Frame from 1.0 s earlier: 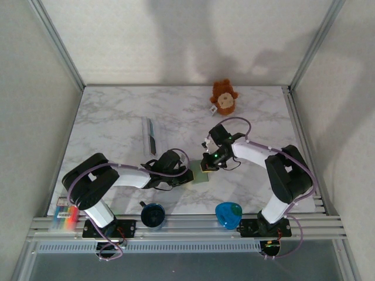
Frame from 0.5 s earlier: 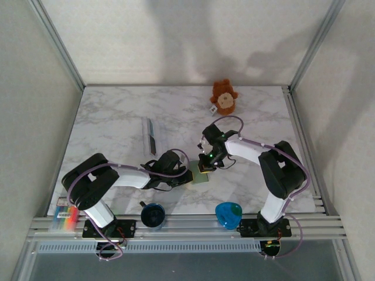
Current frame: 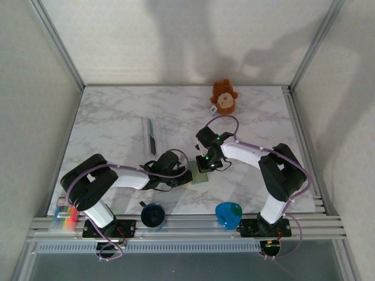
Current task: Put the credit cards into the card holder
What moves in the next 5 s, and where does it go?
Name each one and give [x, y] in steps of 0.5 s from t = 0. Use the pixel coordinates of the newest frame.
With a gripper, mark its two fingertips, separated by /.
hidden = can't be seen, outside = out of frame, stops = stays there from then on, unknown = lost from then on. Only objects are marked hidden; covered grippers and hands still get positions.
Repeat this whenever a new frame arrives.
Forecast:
green card holder: [198, 172] [197, 172] [197, 172] [196, 172] [195, 173] [194, 174] stops
robot's left gripper: [190, 179]/[192, 178] [190, 179]/[192, 178] [190, 180]/[192, 179] [188, 180]/[190, 179] [188, 179]/[190, 179] [183, 171]/[185, 171] [156, 145]/[163, 142] [127, 136]/[146, 127] [93, 144]/[112, 131] [99, 146]/[118, 140] [101, 140]/[121, 136]
robot's right gripper: [202, 171]/[202, 171] [202, 170]/[202, 170] [199, 171]/[199, 171] [197, 172]/[197, 172] [197, 174]/[197, 174] [193, 179]/[193, 179] [186, 177]/[191, 177] [196, 145]/[214, 140] [234, 144]/[257, 142] [244, 148]/[266, 149] [242, 141]/[262, 141]

